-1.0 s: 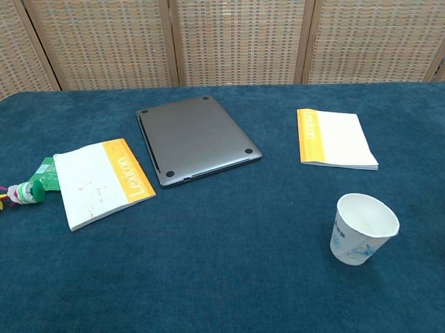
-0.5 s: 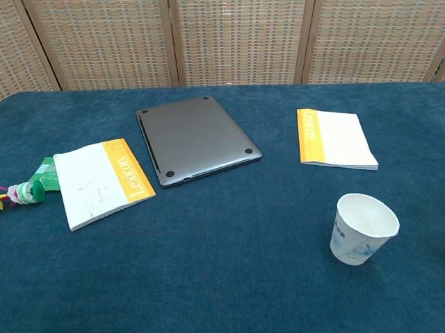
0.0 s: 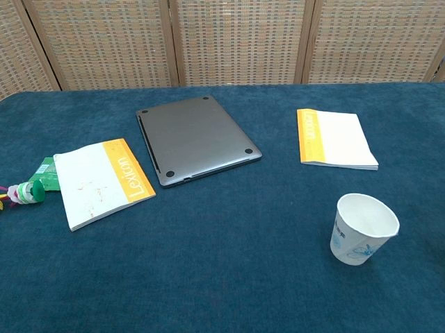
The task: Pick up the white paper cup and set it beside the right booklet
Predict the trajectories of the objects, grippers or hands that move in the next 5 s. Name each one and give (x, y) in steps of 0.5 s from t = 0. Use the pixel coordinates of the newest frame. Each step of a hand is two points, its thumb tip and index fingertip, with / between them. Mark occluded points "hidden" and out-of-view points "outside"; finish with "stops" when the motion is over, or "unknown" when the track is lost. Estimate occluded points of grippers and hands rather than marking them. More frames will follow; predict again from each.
white paper cup with floral print: (363, 228) (363, 228) (363, 228) (363, 228) (363, 228) (362, 228) (334, 199) (332, 147) (339, 157) (364, 167) (368, 171)
five-fingered robot hand: outside (444, 239)/(409, 138) (405, 250)/(355, 165) (380, 249)/(339, 180) (370, 247)/(335, 189) (366, 244)/(343, 201) (340, 213)/(324, 171) (336, 156)/(332, 122) (342, 167)/(339, 136) (370, 181)/(364, 151) (367, 179)/(358, 131)

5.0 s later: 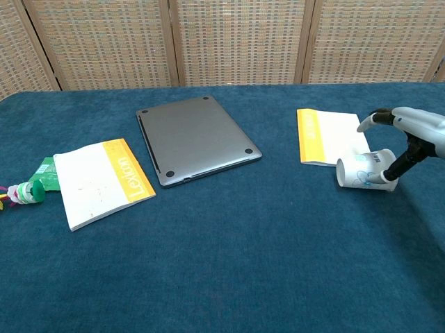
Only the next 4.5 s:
white paper cup with floral print: (368, 171) (368, 171) (368, 171) (367, 170) (361, 165) (347, 153) (348, 163) (357, 171) (381, 176) (390, 178)
five-fingered robot hand: (367, 179)/(358, 131) (347, 196)/(333, 153) (349, 193)/(339, 156) (344, 189)/(337, 158) (338, 177)/(334, 151) (325, 150)/(326, 127) (328, 157)/(332, 136) (340, 164)/(346, 142) (368, 167)/(374, 125) (417, 174)/(410, 100)

